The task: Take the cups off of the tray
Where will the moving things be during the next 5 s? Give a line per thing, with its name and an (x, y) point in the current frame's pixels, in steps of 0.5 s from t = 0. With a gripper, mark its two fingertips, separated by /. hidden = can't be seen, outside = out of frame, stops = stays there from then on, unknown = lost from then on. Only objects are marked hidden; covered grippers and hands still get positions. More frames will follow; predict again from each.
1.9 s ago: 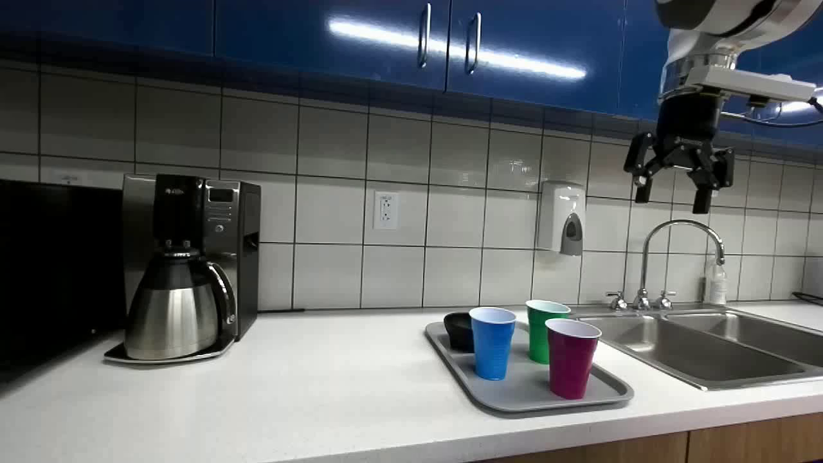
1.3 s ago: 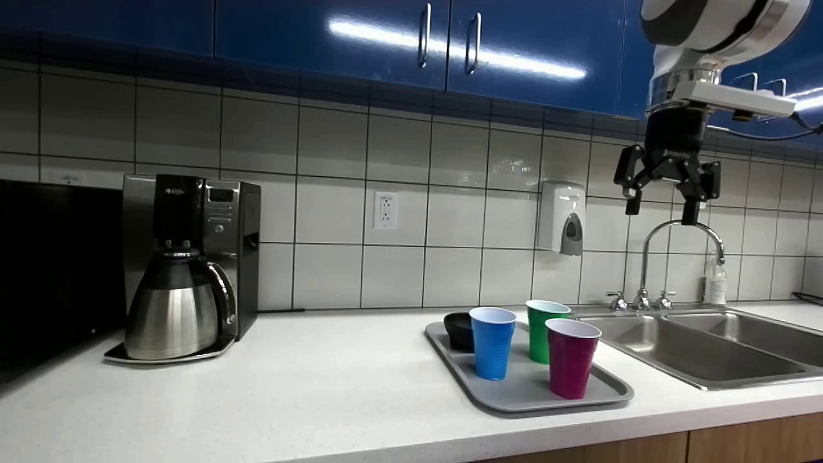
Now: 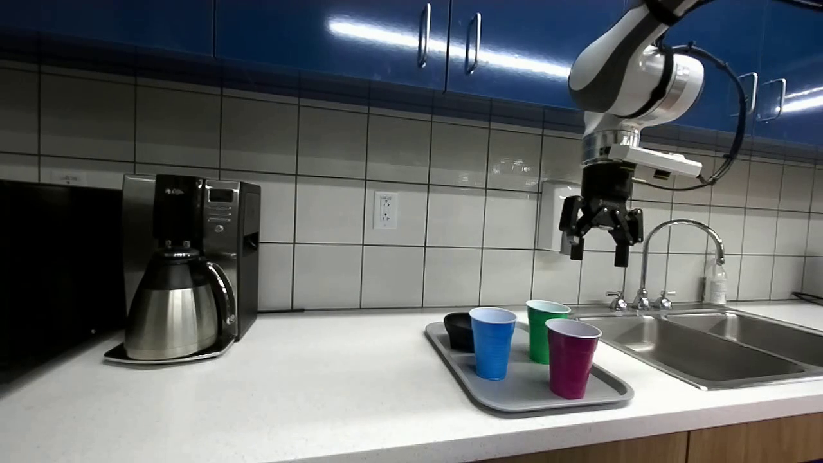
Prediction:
blue plastic cup: (492, 343) (492, 343) (492, 343) (492, 343) (492, 343) (492, 343) (492, 343) (492, 343) (494, 342) (487, 327) (469, 314)
gripper: (618, 267)/(580, 261) (584, 269)/(547, 264) (560, 278)/(525, 275) (539, 294)/(505, 293) (533, 301)/(500, 303) (532, 308)/(499, 310) (534, 319)/(499, 321) (523, 325)/(505, 326) (514, 324)/(513, 324) (507, 312)/(505, 312) (490, 294)/(488, 294)

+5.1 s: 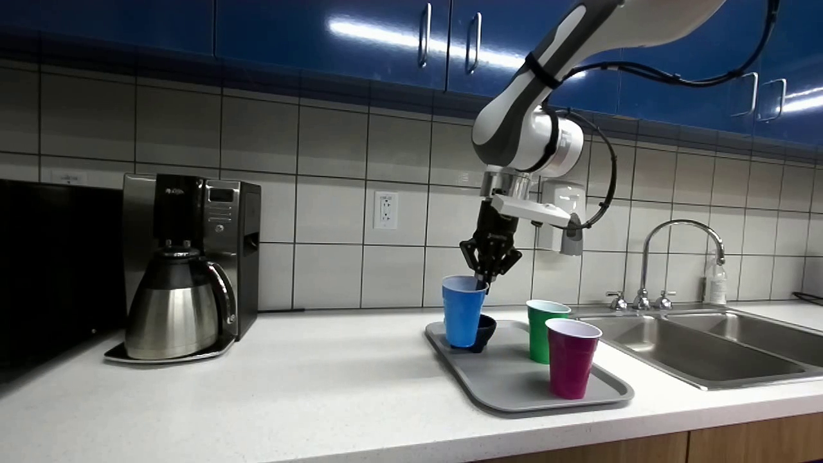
blue plastic cup: (463, 311) (443, 318) (430, 337) (427, 348) stops
gripper: (483, 293)/(481, 293) (463, 300)/(461, 299) (452, 319)/(450, 319) (449, 327)/(447, 327) (452, 331)/(444, 330) (462, 327)/(432, 323) (471, 303)/(433, 299) (499, 283)/(462, 281) (536, 261)/(500, 260) (565, 252)/(529, 250) (593, 257)/(560, 254)

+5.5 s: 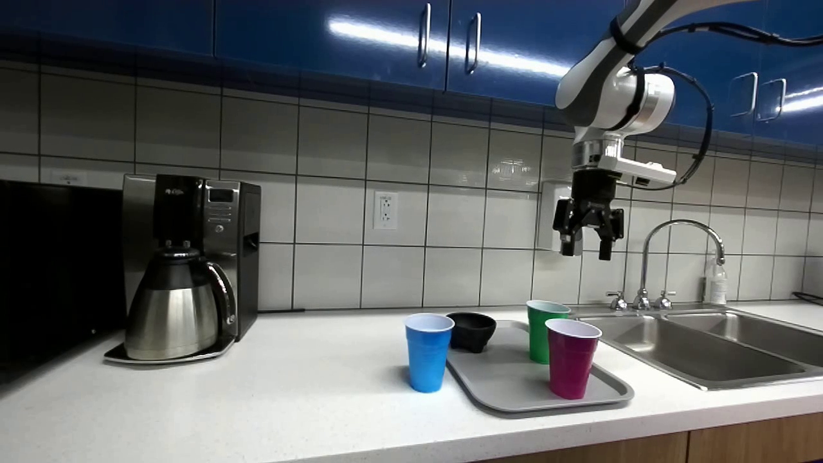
gripper: (603, 260)/(571, 257) (607, 262)/(576, 259) (628, 273)/(601, 269) (625, 284)/(599, 281) (606, 294)/(582, 293) (587, 299)/(563, 300) (574, 303)/(549, 305) (567, 310)/(542, 314) (562, 317)/(544, 319) (555, 321)/(552, 321) (553, 315)/(553, 315)

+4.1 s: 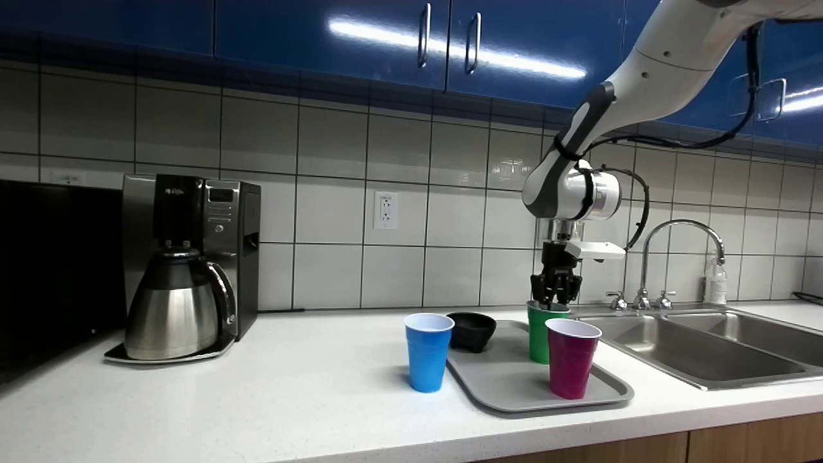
green plastic cup: (547, 332) (543, 331) (549, 316) (564, 303) (588, 303) (600, 315) (604, 323) (605, 327) stops
gripper: (560, 318)/(546, 320) (554, 320)/(553, 320) (554, 311)/(554, 311) (576, 292)/(575, 292) (605, 293)/(604, 293) (615, 307)/(614, 307) (622, 324)/(621, 324) (624, 319)/(609, 317) (628, 286)/(598, 281) (624, 271)/(596, 264) (612, 273)/(586, 269)

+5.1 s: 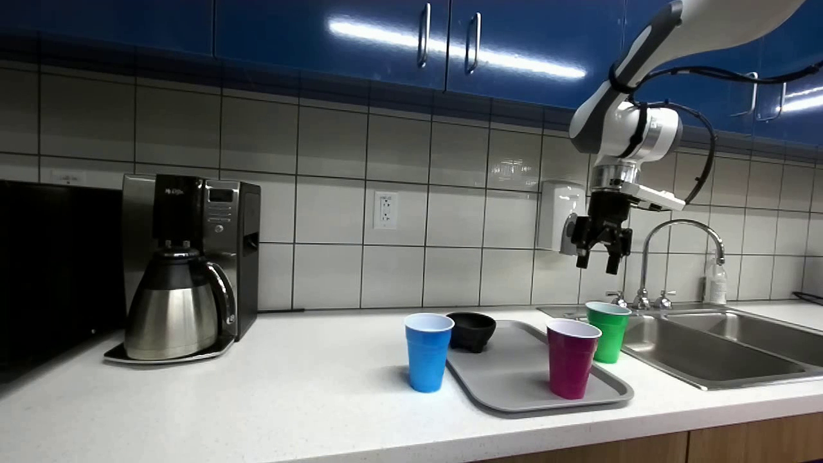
magenta plastic cup: (571, 358) (571, 358) (571, 358) (571, 358) (571, 358) (571, 358) (571, 357) (569, 353) (566, 337) (573, 307) (598, 297)
gripper: (610, 274)/(585, 269) (608, 281)/(585, 278) (612, 292)/(591, 292) (608, 310)/(588, 313) (598, 320)/(577, 325) (594, 332)/(575, 339) (585, 340)/(577, 343) (581, 340)/(580, 340) (576, 322)/(575, 323) (587, 293)/(586, 293) (611, 284)/(610, 284)

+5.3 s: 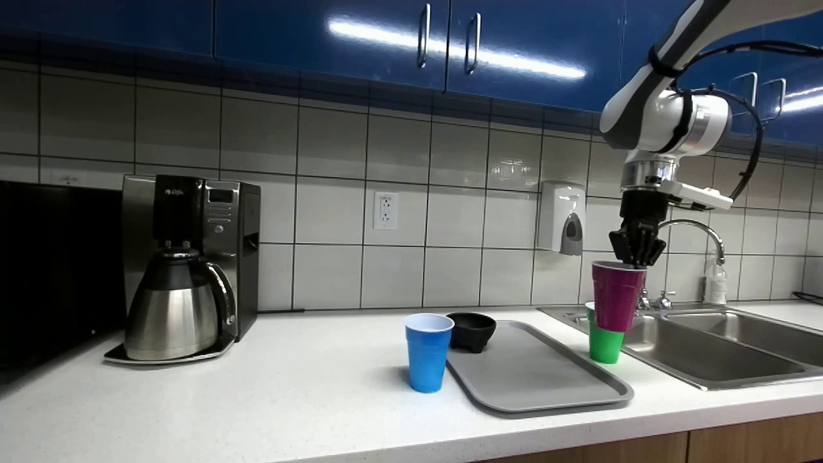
magenta plastic cup: (617, 296) (643, 310) (668, 324) (670, 336) (668, 348) (668, 355) stops
gripper: (632, 285)/(631, 285) (668, 298)/(667, 298) (690, 312)/(688, 311) (692, 328)/(690, 328) (690, 342)/(688, 342) (687, 341)/(681, 341) (693, 331)/(666, 331) (687, 304)/(652, 305) (673, 288)/(640, 288) (654, 272)/(623, 272) (642, 262)/(611, 265)

